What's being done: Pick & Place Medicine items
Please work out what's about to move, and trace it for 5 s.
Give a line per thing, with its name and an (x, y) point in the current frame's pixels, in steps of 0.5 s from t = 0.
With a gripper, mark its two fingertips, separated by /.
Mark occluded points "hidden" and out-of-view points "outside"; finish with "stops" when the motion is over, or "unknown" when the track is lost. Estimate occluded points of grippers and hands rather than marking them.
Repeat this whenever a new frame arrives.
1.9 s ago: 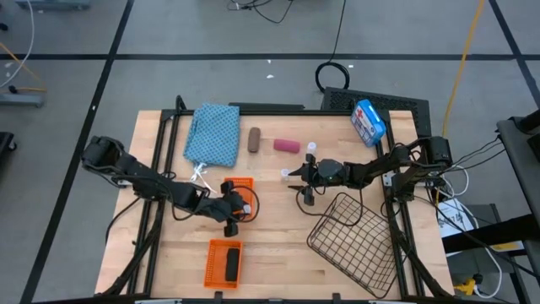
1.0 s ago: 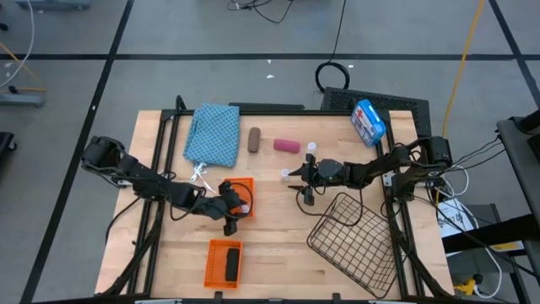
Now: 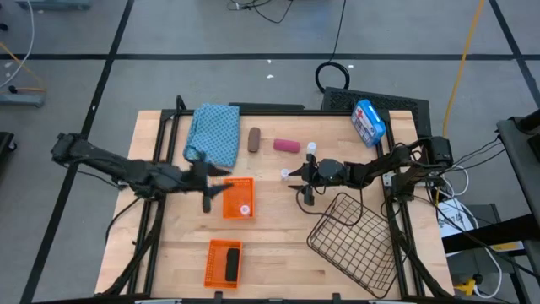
robot's left gripper: (233, 173)/(234, 184) (218, 155)/(221, 164) (222, 156)/(225, 164) (215, 149)/(218, 158) (212, 147)/(216, 156) (214, 149)/(217, 157) (215, 150)/(219, 158) stops
robot's right gripper: (287, 185)/(288, 175) (300, 148)/(306, 139) (314, 154)/(320, 146) (314, 160)/(319, 152) (309, 158)/(316, 150) (305, 155)/(311, 148) (306, 155)/(311, 149) (306, 154)/(310, 149) (306, 154)/(310, 149) (303, 150)/(307, 145) (302, 151)/(306, 146)

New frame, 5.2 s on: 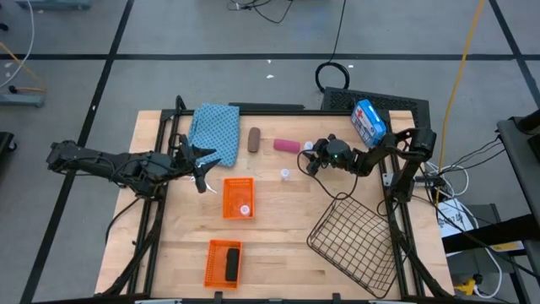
white medicine bottle: (309, 148) (317, 147) (325, 146) (331, 142) (330, 142) (323, 147) (319, 161) (317, 177) (316, 183) (315, 181) (307, 180)
robot's left gripper: (218, 150)/(222, 159) (218, 150)/(222, 159) (218, 150)/(222, 159) (218, 150)/(222, 159) (218, 150)/(222, 159) (218, 150)/(222, 159) (218, 150)/(222, 159) (218, 150)/(222, 159) (218, 150)/(222, 159) (219, 148)/(222, 155) (235, 157)/(238, 164)
robot's right gripper: (302, 151)/(306, 146) (303, 151)/(307, 146) (320, 148)/(324, 143) (326, 143)/(331, 139) (324, 144)/(328, 139) (316, 149)/(320, 143) (309, 163)/(311, 156) (310, 186)/(308, 179) (311, 191)/(309, 184) (310, 188)/(308, 181) (304, 186)/(303, 179)

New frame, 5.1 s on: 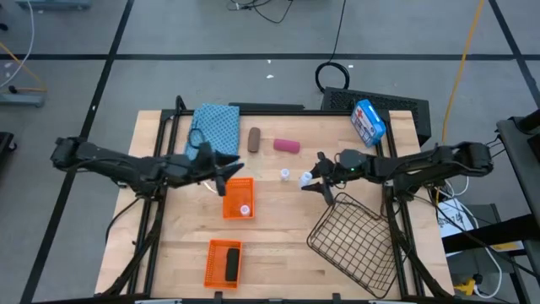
white medicine bottle: (305, 180) (298, 183) (291, 186) (288, 186) (289, 185) (289, 184) (289, 184) (289, 184) (289, 185) (288, 185) (269, 183)
robot's left gripper: (242, 157)/(245, 164) (265, 170)/(270, 182) (280, 179)/(282, 197) (286, 177)/(289, 195) (288, 177)/(290, 194) (287, 178)/(288, 189) (287, 180)/(289, 191) (288, 179)/(289, 191) (287, 180)/(288, 191) (289, 181)/(289, 188) (279, 174)/(280, 181)
robot's right gripper: (300, 186)/(299, 179) (289, 190)/(288, 183) (284, 195)/(282, 188) (282, 193)/(281, 186) (283, 194)/(282, 186) stops

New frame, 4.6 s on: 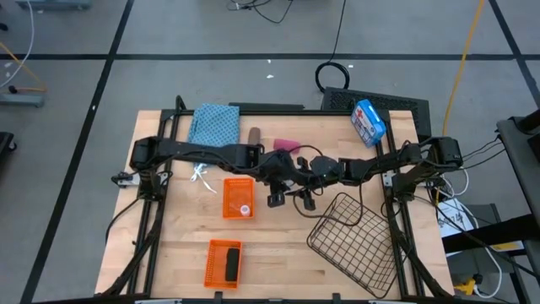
white medicine bottle: (288, 185) (265, 183) (243, 184) (243, 189) (240, 188) (234, 188) stops
robot's left gripper: (289, 179)/(290, 187) (272, 172)/(274, 180) (245, 180)/(248, 187) (241, 183)/(244, 189) (240, 184)/(243, 189) (234, 187)/(238, 192) (232, 184)/(236, 191) (231, 184)/(238, 194) (226, 162)/(232, 172) (209, 143)/(214, 155) (204, 137)/(211, 148)
robot's right gripper: (284, 194)/(283, 186) (286, 198)/(284, 185) (285, 197)/(284, 184) (284, 197)/(283, 183) (284, 197)/(282, 183) (284, 197)/(282, 183) (284, 197)/(282, 183) (284, 197)/(282, 183) (285, 197)/(283, 183) (293, 185)/(293, 172) (294, 176)/(295, 163)

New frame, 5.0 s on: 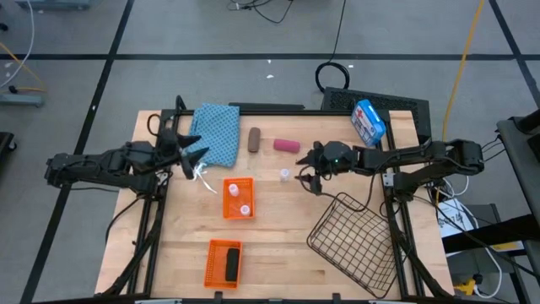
pink bandage roll: (287, 146) (287, 146) (286, 146) (286, 145) (280, 144) (275, 169) (277, 173) (277, 174) (278, 174) (272, 174) (236, 205)
robot's left gripper: (204, 137)/(211, 148) (201, 135)/(210, 145) (202, 135)/(211, 146) (203, 134)/(213, 144) (215, 137)/(224, 147) (248, 147)/(254, 161) (266, 158)/(271, 171) (282, 169)/(285, 184) (275, 166)/(279, 179) (270, 172)/(271, 176) (237, 203)/(239, 207)
robot's right gripper: (294, 176)/(295, 163) (291, 148)/(296, 137) (289, 149)/(294, 139) (291, 147)/(293, 143) (287, 143)/(288, 140) (283, 171)/(283, 168) (284, 170)/(285, 167) (284, 177)/(285, 173) (284, 176)/(284, 173) (284, 178)/(284, 171) (292, 178)/(292, 171)

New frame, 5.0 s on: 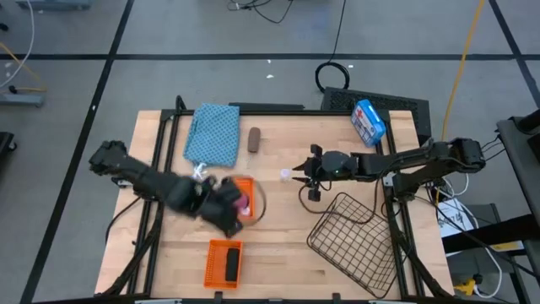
pink bandage roll: (236, 205) (220, 247) (216, 260) (218, 259) (219, 260) (218, 262) stops
robot's left gripper: (237, 203)/(239, 207) (220, 249)/(223, 251) (213, 262)/(217, 262) (215, 256)/(221, 258) (211, 255)/(225, 258) (234, 217)/(244, 227) (267, 191)/(276, 206) (296, 182)/(300, 198) (265, 150)/(269, 164) (233, 134)/(241, 143) (225, 140)/(234, 145)
robot's right gripper: (292, 178)/(292, 171) (291, 176)/(292, 170) (289, 177)/(290, 170) (289, 179)/(289, 172) (289, 179)/(289, 172) (289, 179)/(289, 172) (292, 182)/(293, 176) (296, 185)/(296, 178) (298, 175)/(298, 168) (300, 161)/(301, 155) (302, 170)/(303, 164)

